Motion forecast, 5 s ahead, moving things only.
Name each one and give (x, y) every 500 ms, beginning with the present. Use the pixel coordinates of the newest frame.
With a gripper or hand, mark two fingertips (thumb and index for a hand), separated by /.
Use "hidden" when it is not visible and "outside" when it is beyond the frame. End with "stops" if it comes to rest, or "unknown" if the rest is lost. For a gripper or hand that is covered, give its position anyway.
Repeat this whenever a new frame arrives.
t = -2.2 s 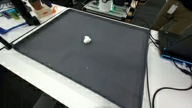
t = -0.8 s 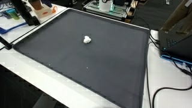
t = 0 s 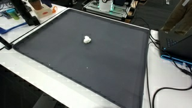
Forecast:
gripper: outside outside (74, 7)/(83, 8) (80, 18)/(89, 20) (80, 18)/(91, 21) (90, 18)/(105, 19) (88, 26)/(100, 25) (86, 26)/(98, 26) (84, 29)/(95, 31) (84, 30)/(95, 32) (83, 30)/(94, 32)

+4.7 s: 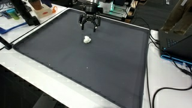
gripper: (84, 30)/(95, 32) (82, 30)/(93, 32) (83, 29)/(94, 31) (86, 27)/(97, 29) (88, 27)/(99, 29) (84, 25)/(96, 28) (83, 24)/(96, 27) (80, 21)/(93, 25) (78, 20)/(92, 24) (78, 20)/(91, 24) (74, 14)/(88, 20)

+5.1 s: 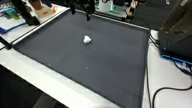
gripper: (74, 14)/(88, 20) (74, 16)/(88, 22) (73, 22)/(86, 28) (71, 23)/(85, 29) (71, 25)/(84, 31) (70, 31)/(82, 37) (71, 34)/(82, 40) (72, 35)/(83, 41) (73, 37)/(84, 42) (72, 34)/(85, 37) (79, 24)/(94, 27)

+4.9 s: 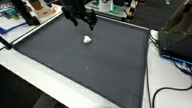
teal measuring scoop: hidden hidden hidden hidden hidden hidden hidden (185, 1) (178, 2) (146, 8) (125, 12)
human hand: outside outside outside outside outside outside outside outside outside (137, 0)/(133, 2) (124, 1)/(119, 4)
gripper: (77, 25)/(91, 29) (92, 19)/(105, 23) (91, 19)/(105, 23) (82, 10)/(98, 12) (87, 1)/(103, 2) outside/(104, 1) outside outside outside outside outside

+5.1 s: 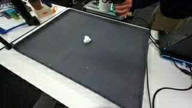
teal measuring scoop: (120, 13) (117, 11) (114, 11) (112, 10) (110, 10) (103, 13) (93, 17) (90, 21) (87, 25) (87, 28) (87, 30)
human hand: (119, 1)/(115, 5) (117, 0)/(112, 1) (119, 0)/(116, 3) (169, 13)/(169, 16) (187, 13)/(187, 16) outside outside outside outside outside outside
gripper: outside outside outside outside outside outside (89, 0)/(97, 2) (85, 5)/(93, 6) (82, 12)/(89, 13) (82, 14)/(89, 14) (83, 19)/(90, 19)

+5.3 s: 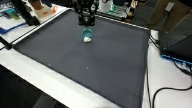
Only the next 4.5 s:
teal measuring scoop: (87, 32) (87, 33) (87, 34) (95, 26) (107, 15) (119, 4) (128, 1) hidden hidden hidden
human hand: outside (189, 12)/(191, 13) outside outside outside (182, 16)/(185, 17) (139, 1)/(137, 4) (156, 6)/(151, 13) outside outside
gripper: (83, 21)/(90, 21) (83, 23)/(90, 23) (82, 23)/(89, 24) (84, 16)/(91, 17) outside outside outside outside outside (88, 7)/(102, 10)

